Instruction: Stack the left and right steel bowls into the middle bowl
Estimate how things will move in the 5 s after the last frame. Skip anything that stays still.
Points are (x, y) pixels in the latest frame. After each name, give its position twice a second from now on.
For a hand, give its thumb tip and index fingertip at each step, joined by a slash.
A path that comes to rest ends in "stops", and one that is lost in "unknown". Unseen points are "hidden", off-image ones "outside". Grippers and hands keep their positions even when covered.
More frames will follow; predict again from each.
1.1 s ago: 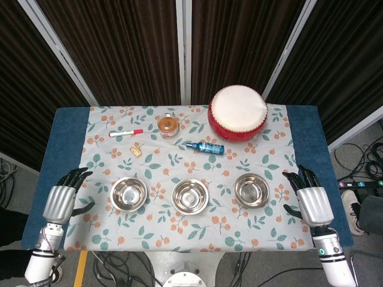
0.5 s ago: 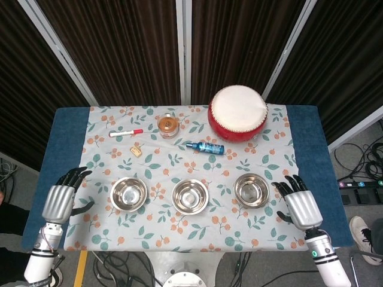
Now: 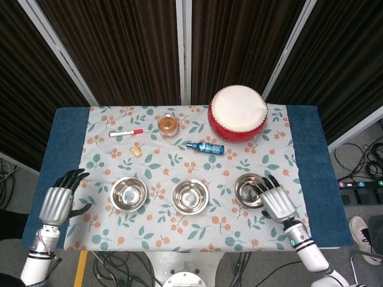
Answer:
steel bowl: (251, 190) (251, 190) (251, 189) (246, 189) (220, 184) (195, 190) (189, 195) stops
left robot hand: (92, 204)/(90, 173) (92, 204)/(91, 174) (93, 205)/(92, 175) (93, 204)/(91, 174) (89, 203)/(86, 173) (84, 202)/(80, 172) (87, 204)/(85, 175) (107, 217)/(114, 188) (123, 220)/(134, 196) (128, 214)/(138, 198) (132, 210)/(140, 196)
right robot hand: (262, 212)/(253, 187) (254, 209)/(245, 188) (249, 206)/(242, 190) (245, 205)/(236, 188) (222, 203)/(210, 184) (201, 207)/(187, 190) (208, 205)/(191, 183) (232, 189)/(218, 163) (250, 180)/(241, 152) (258, 178)/(251, 149) (262, 177)/(255, 148)

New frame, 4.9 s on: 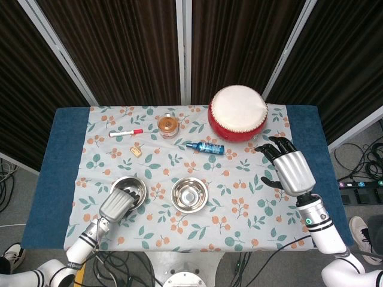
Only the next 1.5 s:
steel bowl: (128, 193) (133, 193) (162, 190) (185, 193)
left robot hand: (131, 211)/(139, 197) (135, 207)/(140, 195) (163, 204)/(167, 191) (186, 207)/(192, 193)
right robot hand: (261, 178)/(254, 149) (264, 176)/(259, 146) (273, 165)/(274, 133) (283, 161)/(289, 128)

